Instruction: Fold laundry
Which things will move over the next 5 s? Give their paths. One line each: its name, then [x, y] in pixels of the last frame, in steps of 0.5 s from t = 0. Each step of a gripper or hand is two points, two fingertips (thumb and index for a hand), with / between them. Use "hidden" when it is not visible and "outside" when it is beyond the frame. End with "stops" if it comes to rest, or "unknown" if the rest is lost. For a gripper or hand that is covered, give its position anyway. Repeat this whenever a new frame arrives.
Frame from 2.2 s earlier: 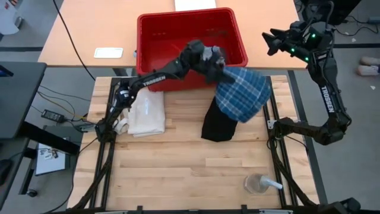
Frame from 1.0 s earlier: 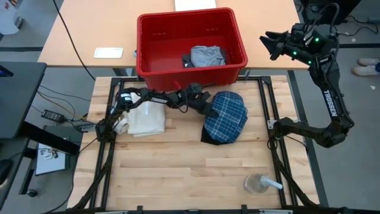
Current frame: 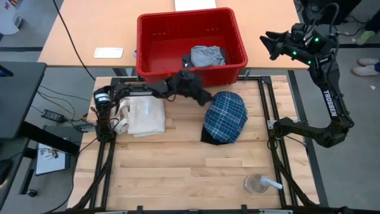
hand on the left: outside outside [184, 190]/[178, 182] [189, 189]/[181, 181] [194, 189]/[185, 180] [199, 183]/[188, 177] [199, 179]/[187, 173] [199, 178]/[189, 172] [200, 179]/[190, 173] [198, 181]/[191, 175] [197, 182]/[192, 177]
robot's left gripper: [211, 93]/[215, 97] [206, 48]/[209, 48] [195, 51]/[198, 48] [190, 59]/[195, 55] [193, 62]/[198, 58] [195, 61]/[201, 57] [194, 51]/[201, 49] [191, 52]/[197, 49] [195, 55]/[201, 53] [206, 56]/[210, 54] [204, 49]/[206, 46]
robot's right gripper: [260, 37]/[265, 33] [253, 35]/[258, 32] [227, 40]/[232, 36] [207, 41]/[211, 39] [204, 43]/[208, 41] [202, 45]/[206, 43] [201, 46]/[205, 44] [202, 46]/[205, 44] [202, 46]/[205, 44] [202, 46]/[206, 44] [210, 47]/[216, 43]

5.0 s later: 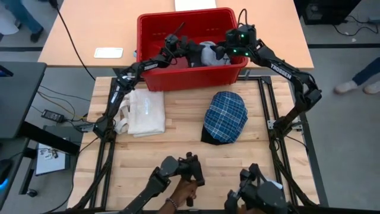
light gray garment: [213, 54] [212, 55] [212, 55] [212, 55] [212, 55] [213, 55] [210, 49] [207, 37] [217, 64] [228, 90] [228, 108]
hand on the left: [197, 182]/[192, 177] [186, 180]/[180, 172] [192, 190]/[182, 182] [199, 185]/[187, 179] [205, 186]/[194, 180] [203, 186]/[196, 179] [197, 184]/[193, 177] [191, 182]/[187, 173] outside outside outside
robot's left gripper: [204, 49]/[206, 46] [198, 43]/[199, 41] [194, 63]/[199, 60] [196, 61]/[202, 57] [201, 62]/[207, 58] [204, 58]/[207, 56] [206, 52]/[206, 52] [205, 32]/[205, 32] [206, 38]/[206, 38] [227, 77]/[227, 77] [224, 103]/[224, 103]
robot's right gripper: [210, 47]/[216, 43] [211, 47]/[218, 43] [209, 47]/[216, 44] [206, 49]/[212, 46] [206, 49]/[212, 45] [205, 50]/[210, 46] [204, 50]/[210, 47] [214, 38]/[220, 35] [244, 24]/[251, 21] [251, 29]/[258, 26] [247, 37]/[253, 33]

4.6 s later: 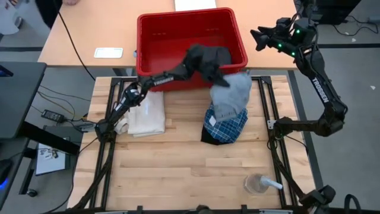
light gray garment: [230, 95] [227, 111] [229, 112] [228, 113] [227, 109] stops
hand on the left: outside outside outside outside outside outside outside [197, 209]/[188, 200] [199, 193]/[188, 185] [200, 184]/[189, 179] [193, 181]/[181, 175]
robot's left gripper: [230, 87]/[229, 87] [222, 106]/[223, 106] [229, 104]/[229, 105] [225, 109]/[227, 111] [223, 98]/[226, 102] [221, 88]/[224, 94] [225, 71]/[226, 74] [207, 36]/[210, 36] [200, 34]/[205, 34] [198, 37]/[204, 42] [201, 55]/[205, 62]
robot's right gripper: [250, 31]/[257, 29] [246, 37]/[252, 33] [245, 38]/[251, 34] [245, 38]/[251, 34] [244, 39]/[250, 35] [244, 39]/[250, 35] [242, 39]/[248, 34] [228, 36]/[233, 33] [217, 31]/[222, 28] [211, 36]/[217, 33] [209, 37]/[215, 34]

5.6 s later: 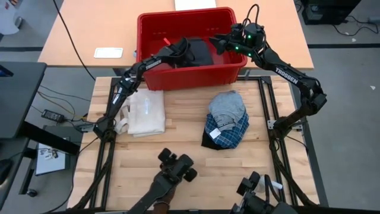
dark gray garment: [192, 54] [187, 52] [187, 52] stops
hand on the left: [178, 182]/[164, 172] [181, 180]/[168, 173] [177, 181]/[166, 174] [172, 183]/[161, 174] [169, 185]/[158, 175] [171, 186]/[160, 177] [173, 188]/[161, 178] [172, 188]/[161, 179] [171, 189]/[160, 179] [171, 189]/[160, 180] [168, 183]/[157, 174]
robot's left gripper: [179, 57]/[182, 61] [185, 43]/[189, 45] [186, 38]/[189, 38] [183, 45]/[186, 45] [180, 51]/[183, 51] [179, 52]/[183, 52] [179, 54]/[185, 55] [175, 55]/[180, 55] [177, 68]/[182, 67] stops
robot's right gripper: [209, 38]/[214, 36] [208, 40]/[213, 37] [198, 44]/[203, 41] [196, 46]/[201, 45] [194, 58]/[199, 57] [192, 46]/[197, 45] [196, 53]/[202, 52] [203, 54]/[213, 56] [201, 60]/[210, 61] [192, 58]/[198, 60] [195, 60]/[198, 61]

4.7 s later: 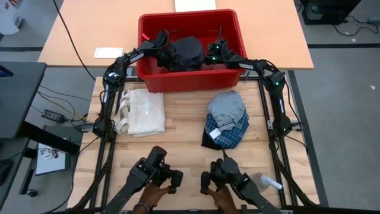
dark gray garment: [183, 54] [185, 54] [188, 54] [192, 53] [195, 41] [207, 40] [212, 65] [223, 87] [218, 108] [218, 119] [224, 118]
hand on the left: [171, 189]/[160, 180] [167, 179]/[155, 170] [162, 171]/[152, 163] [158, 167]/[149, 158] [156, 166]/[149, 157] [157, 169]/[152, 158] [159, 169]/[154, 158] [168, 180]/[160, 169] [167, 189]/[160, 178] [166, 198]/[159, 188] [166, 208]/[158, 197]
hand on the right: [207, 190]/[220, 183] [213, 187]/[222, 180] [218, 185]/[225, 179] [221, 184]/[228, 178] [228, 189]/[235, 182] outside outside outside outside outside outside
robot's left gripper: [177, 67]/[182, 67] [179, 61]/[183, 61] [177, 35]/[180, 35] [173, 23]/[177, 23] [174, 19]/[177, 19] [176, 11]/[177, 10] [175, 10]/[177, 7] [180, 1]/[182, 0] [181, 4]/[183, 3] [181, 6]/[183, 5] [187, 18]/[189, 18]
robot's right gripper: [191, 59]/[196, 60] [195, 60]/[196, 61] [197, 49]/[198, 49] [201, 47]/[201, 47] [199, 28]/[200, 28] [213, 26]/[213, 25] [224, 55]/[224, 53] [238, 81]/[237, 79] [232, 112]/[230, 111] [232, 109]/[232, 108] [242, 110]/[242, 109]

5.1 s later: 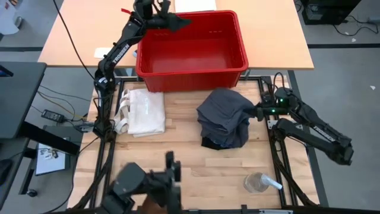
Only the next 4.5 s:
robot's left gripper: [191, 21]/[192, 23] [215, 62]/[214, 68] [230, 102]/[230, 110] [242, 117]/[241, 125] [240, 126]/[239, 132] [241, 118]/[241, 124] [236, 115]/[236, 122] [223, 120]/[221, 126] [206, 143]/[204, 148] [198, 121]/[198, 126]
robot's right gripper: [243, 110]/[244, 110] [248, 116]/[252, 114] [260, 103]/[268, 100] [269, 86]/[276, 84] [268, 87]/[274, 86] [271, 76]/[277, 74] [271, 75]/[276, 74] [260, 70]/[260, 70] [260, 67]/[256, 68] [234, 94]/[237, 93]

